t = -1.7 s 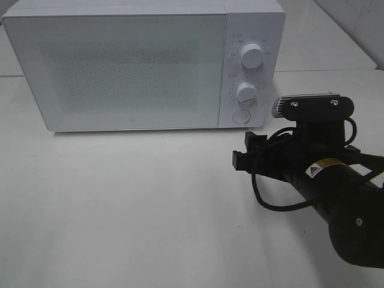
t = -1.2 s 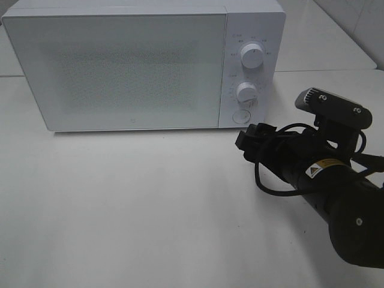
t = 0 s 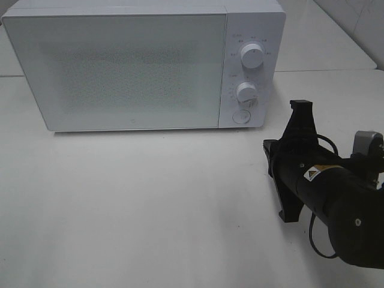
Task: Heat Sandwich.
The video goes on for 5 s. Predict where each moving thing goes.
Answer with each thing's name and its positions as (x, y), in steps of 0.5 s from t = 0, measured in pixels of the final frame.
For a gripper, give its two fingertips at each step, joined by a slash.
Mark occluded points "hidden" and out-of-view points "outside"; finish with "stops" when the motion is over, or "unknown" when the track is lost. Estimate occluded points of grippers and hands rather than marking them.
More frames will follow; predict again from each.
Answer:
white microwave door: (125, 73) (125, 73) (125, 73) (125, 73) (125, 73) (125, 74) (124, 76) (90, 117) (68, 136) stops
black robot gripper: (266, 143)/(266, 146) (260, 138)/(260, 142) (251, 129)/(251, 133) (246, 123)/(246, 126) (242, 117)/(242, 120) (241, 116)/(241, 119) (240, 115)/(240, 118) (239, 115)/(239, 118) (239, 115)/(239, 118) (239, 114)/(239, 117) (243, 114)/(243, 117)

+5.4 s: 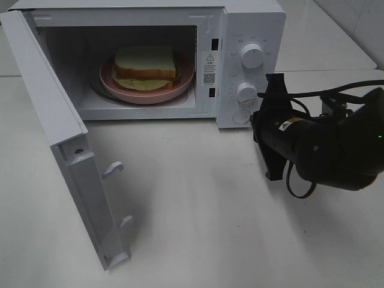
black robot gripper: (252, 116)/(252, 120) (259, 128)/(259, 132) (257, 158)/(256, 161) (253, 185)/(254, 190) (269, 199)/(272, 203) (261, 146)/(294, 193) (264, 137)/(288, 189) (267, 127)/(282, 185) (263, 115)/(270, 175) (229, 92)/(235, 143) (199, 77)/(204, 123)

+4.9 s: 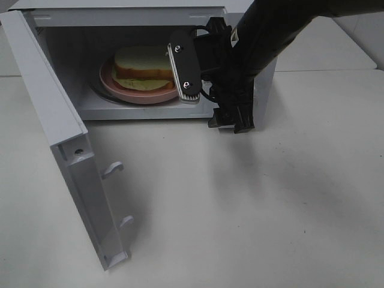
pink plate with sandwich: (146, 76) (146, 76) (146, 76) (146, 76) (146, 76) (146, 76) (145, 79) (144, 84) (142, 90) (141, 95) (147, 98)
black robot gripper: (203, 78)/(208, 124) (184, 75)/(188, 118) (167, 74)/(171, 115) (156, 76)/(160, 115) (152, 78)/(155, 114) (152, 97)/(153, 103) (155, 99)/(156, 104) (157, 102)/(158, 107) (161, 107)/(162, 112) (167, 112)/(169, 117) (179, 114)/(181, 120)

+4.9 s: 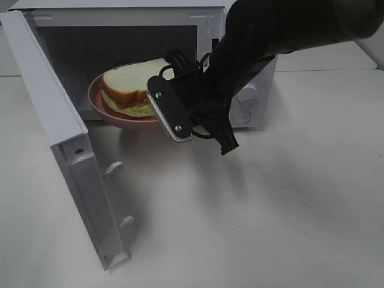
pink plate with sandwich: (143, 95) (166, 106) (193, 113) (223, 123) (263, 135) (304, 147) (330, 155) (356, 141) (373, 128) (379, 122) (383, 116)
black robot gripper: (173, 112)/(175, 118) (202, 122)/(204, 128) (235, 135)/(237, 142) (267, 152)/(270, 161) (304, 176)/(309, 188) (341, 199)/(348, 214) (363, 209)/(372, 225) outside outside outside outside

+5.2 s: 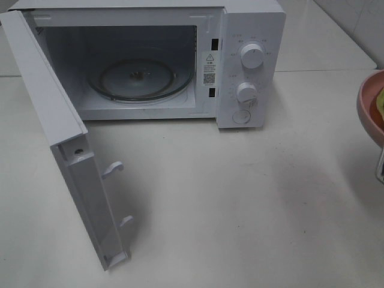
pink plate with sandwich: (383, 114) (383, 135) (383, 126) (383, 145) (383, 164) (383, 174) (382, 180) (382, 185) stops
black robot gripper: outside outside (378, 141)/(378, 150) (369, 154)/(368, 163) (360, 168)/(358, 176) (354, 178)/(350, 187) (349, 187)/(344, 196) (344, 196)/(338, 205) (349, 192)/(334, 212) (354, 187)/(329, 215) (352, 180)/(323, 208)

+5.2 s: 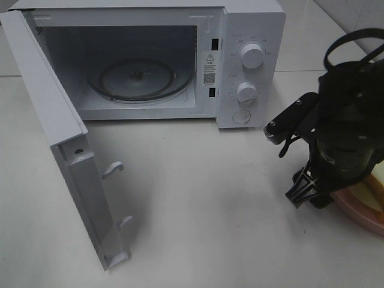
black robot gripper: (351, 177)/(321, 205) (366, 157)/(341, 182) (383, 168)/(377, 190) outside outside outside outside outside outside outside outside

